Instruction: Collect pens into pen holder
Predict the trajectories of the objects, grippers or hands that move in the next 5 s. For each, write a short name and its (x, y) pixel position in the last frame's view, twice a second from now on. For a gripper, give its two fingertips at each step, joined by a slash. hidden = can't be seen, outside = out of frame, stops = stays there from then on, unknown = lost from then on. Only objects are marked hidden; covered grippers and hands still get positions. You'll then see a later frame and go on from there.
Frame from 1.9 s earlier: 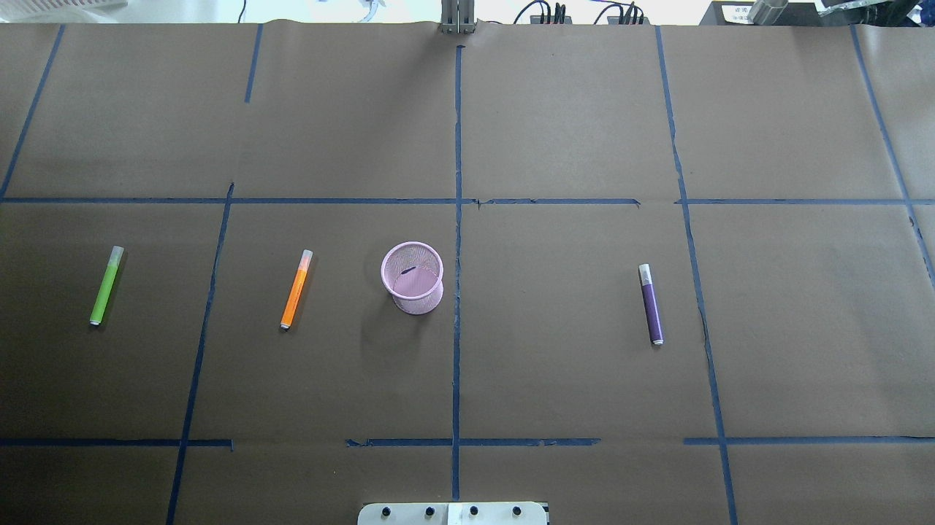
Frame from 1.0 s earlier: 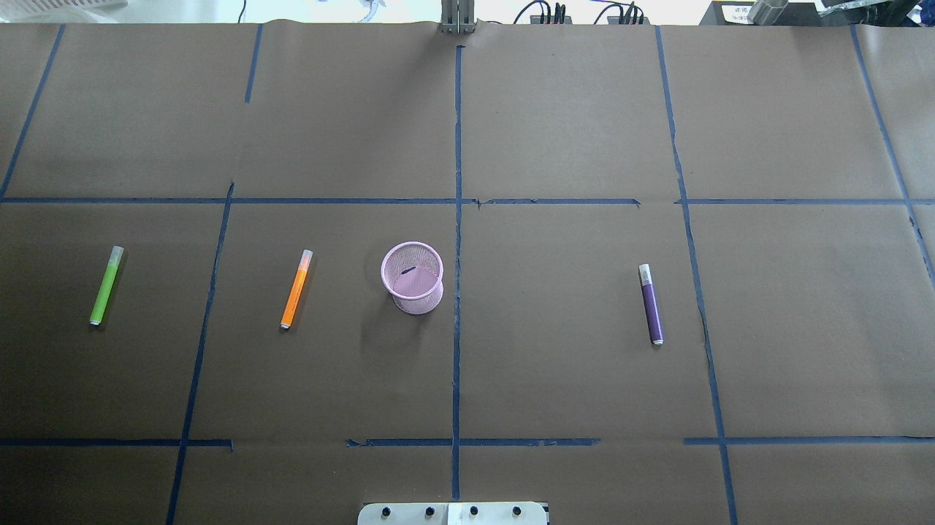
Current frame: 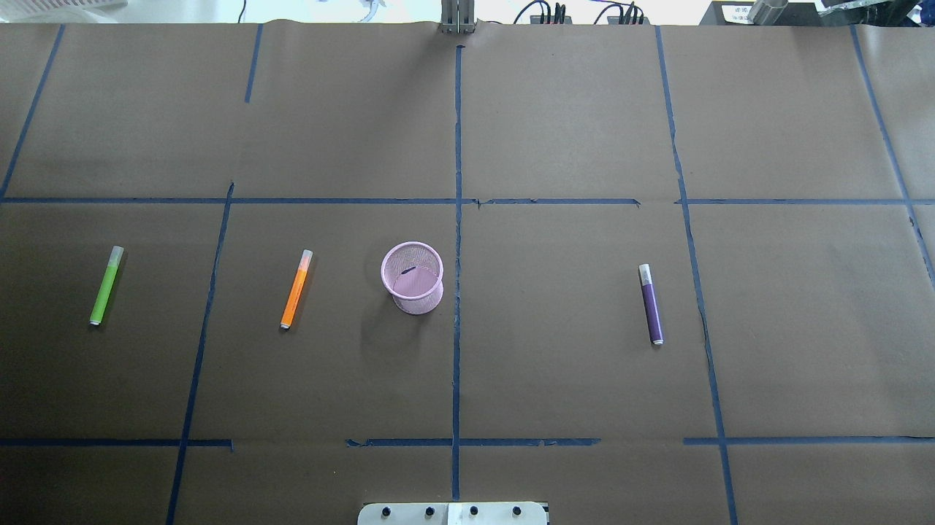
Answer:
green highlighter pen: (107, 286) (107, 286) (107, 286) (107, 286) (107, 286) (107, 286) (107, 286) (107, 286) (107, 281) (144, 246) (190, 191)
robot's left gripper: outside outside outside/(18, 270) (64, 257)/(113, 272) (72, 260)/(121, 273) (75, 263)/(123, 275) (88, 263)/(129, 274) (102, 268)/(125, 274) (117, 265)/(126, 268) (151, 227)/(160, 231) (194, 174)/(203, 179)

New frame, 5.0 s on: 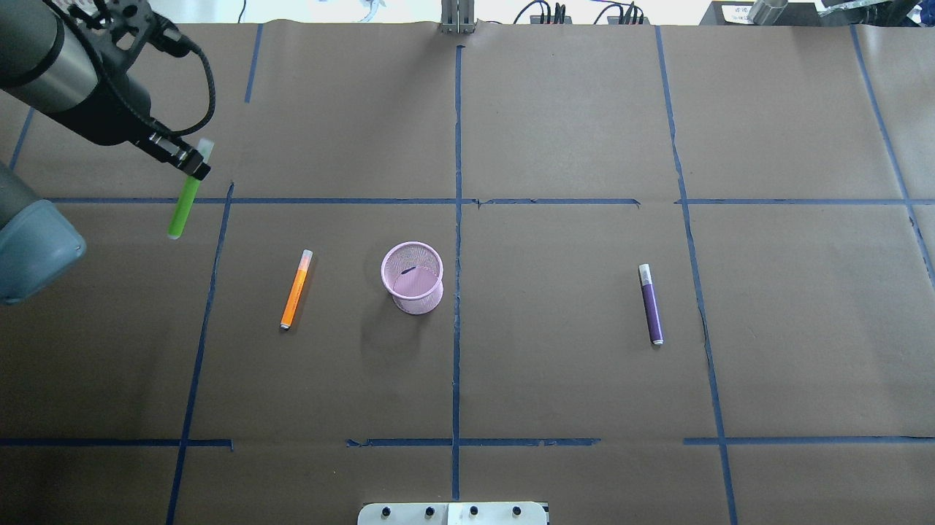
green highlighter pen: (191, 190) (234, 174) (327, 200) (387, 217) (408, 225) (408, 244) (408, 263) (408, 275) stops
robot's left gripper: (195, 172)/(204, 178) (238, 152)/(248, 158) (331, 183)/(342, 188) (381, 197)/(392, 200) (407, 210)/(418, 213) (412, 222)/(424, 225) (395, 222)/(433, 231) (371, 195)/(432, 208) (320, 176)/(379, 186) (311, 178)/(370, 186) (312, 177)/(370, 185)

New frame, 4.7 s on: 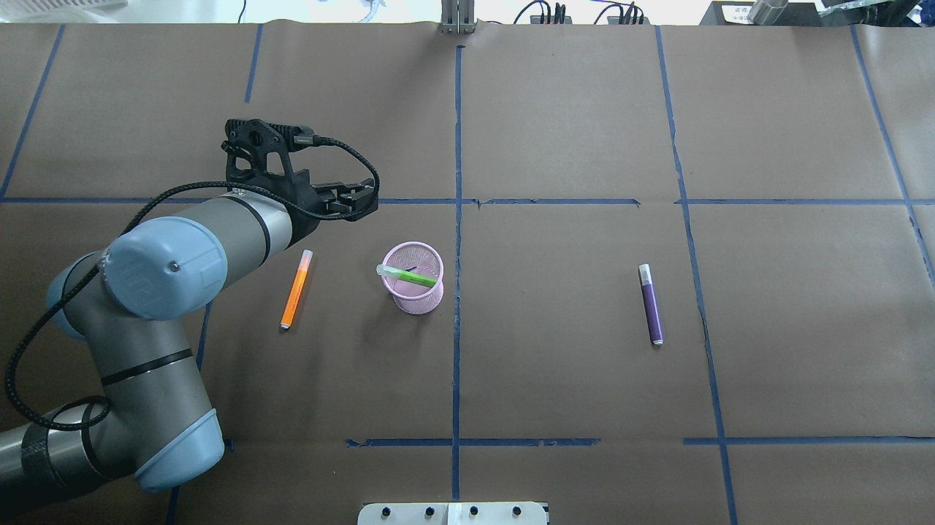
yellow highlighter pen: hidden hidden hidden hidden hidden hidden (900, 174) (761, 141) (592, 156) (489, 204) (449, 236)
robot's left gripper: (311, 177)/(370, 186) (312, 176)/(370, 185) (312, 177)/(371, 185) (312, 176)/(371, 184) (312, 174)/(371, 182) (308, 174)/(367, 182) (298, 179)/(357, 186) (259, 172)/(316, 174) (223, 173)/(279, 177) (214, 179)/(269, 183) (211, 182)/(267, 185)
robot's right gripper: outside outside outside outside outside outside (888, 161)/(897, 158) (753, 130)/(762, 129) (576, 140)/(586, 140) (477, 204)/(489, 203) (437, 230)/(449, 229)

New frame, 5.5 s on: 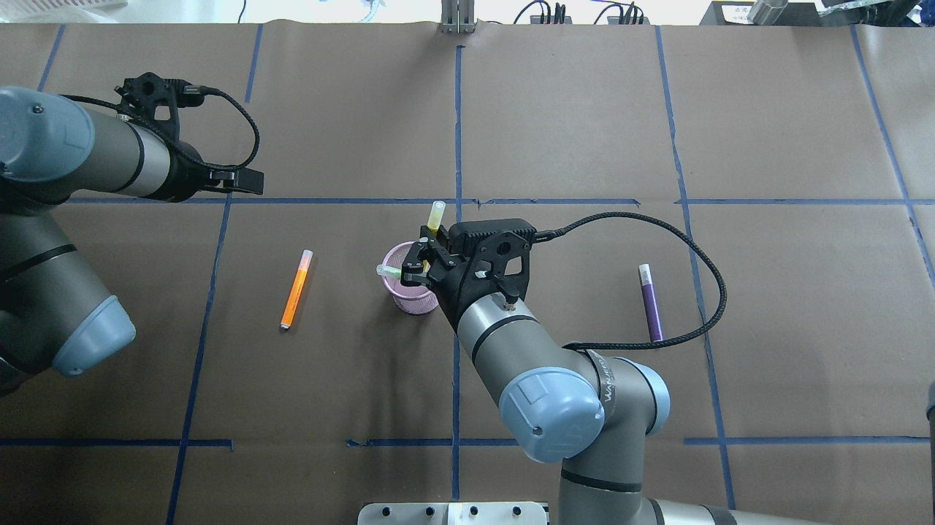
yellow highlighter pen: (431, 241) (423, 245) (416, 266) stops
robot's left gripper: (205, 185)/(260, 189) (204, 185)/(260, 189) (207, 188)/(262, 192) (225, 212)/(280, 213) (252, 207)/(304, 215) (261, 215)/(311, 228) (274, 230)/(324, 249) (276, 246)/(323, 264) (277, 265)/(324, 280) (287, 273)/(314, 282) (292, 278)/(307, 282)
robot's right gripper: (424, 231)/(436, 230) (417, 235)/(429, 234) (395, 243)/(449, 239) (390, 237)/(452, 232) (417, 213)/(478, 210) (474, 182)/(532, 182) (546, 150)/(604, 155) (575, 152)/(632, 158) (577, 154)/(634, 160) stops

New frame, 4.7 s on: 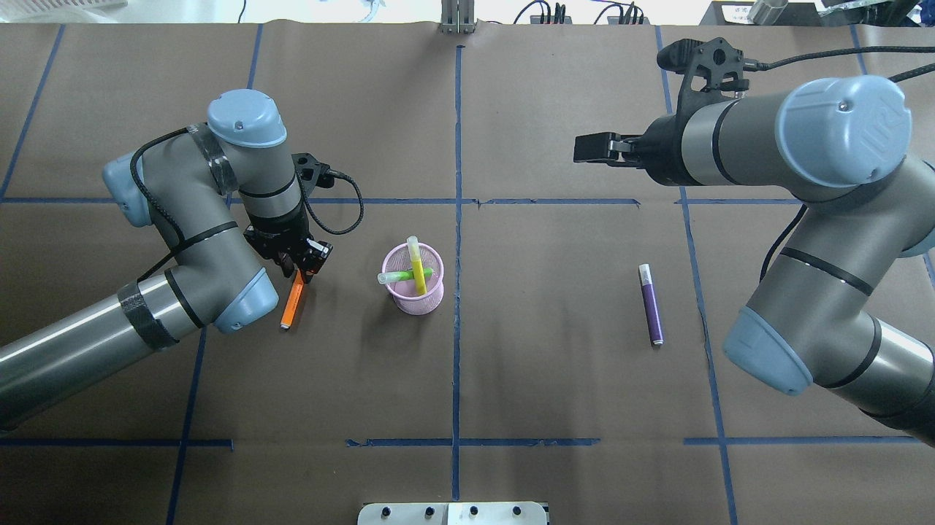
orange highlighter pen: (297, 289) (294, 289) (325, 247) (357, 203) (386, 173) (404, 201) (418, 229) (421, 245) (426, 260) stops
robot's left gripper: (291, 276)/(310, 281) (293, 278)/(307, 282) (303, 257)/(312, 261) (343, 203)/(353, 207) (392, 152)/(402, 155) (406, 186)/(416, 189) (413, 216)/(423, 220) (408, 231)/(418, 235) (401, 236)/(428, 246) (391, 231)/(433, 248) (372, 197)/(426, 215)
robot's right gripper: (577, 155)/(635, 161) (585, 159)/(642, 165) (585, 159)/(642, 165) (586, 157)/(644, 163) (587, 156)/(644, 163) (587, 157)/(644, 163) (587, 158)/(644, 164) (588, 158)/(645, 165) (591, 161)/(647, 167) (592, 170)/(648, 175) (610, 211)/(665, 216)

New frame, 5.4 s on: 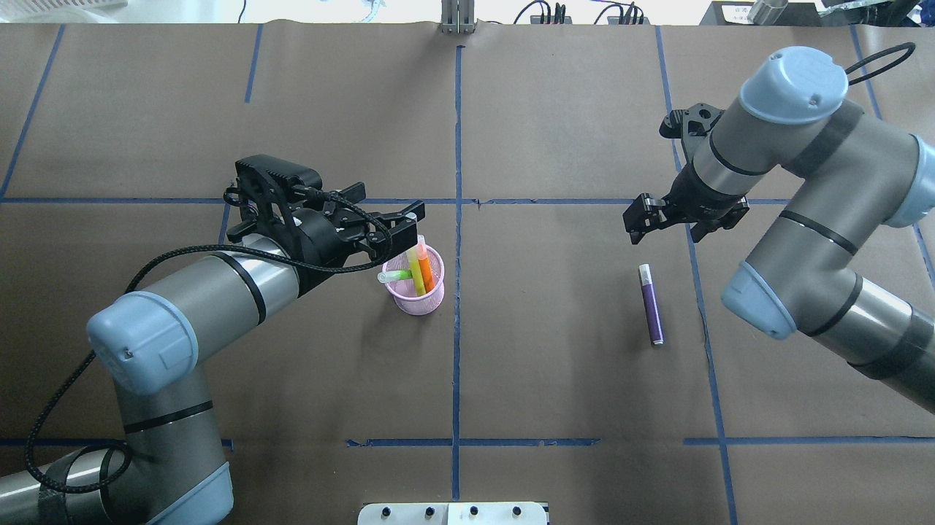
purple highlighter pen: (650, 305) (650, 305) (650, 305) (650, 305) (650, 305) (650, 305) (650, 305) (648, 303) (640, 284) (581, 268) (523, 253)
robot's left gripper: (367, 190)/(421, 207) (358, 195)/(412, 212) (356, 199)/(409, 216) (352, 202)/(405, 218) (349, 202)/(402, 219) (348, 201)/(401, 218) (346, 201)/(399, 218) (337, 205)/(390, 222) (334, 206)/(387, 223) (334, 206)/(386, 223) (318, 210)/(370, 227)
robot's right gripper: (633, 238)/(688, 236) (636, 269)/(687, 263) (630, 291)/(677, 285) (624, 293)/(670, 291) (622, 291)/(664, 291) (626, 292)/(664, 292) (631, 294)/(664, 295) (641, 296)/(655, 296) (635, 274)/(644, 274) (592, 238)/(602, 237) (513, 229)/(524, 227)

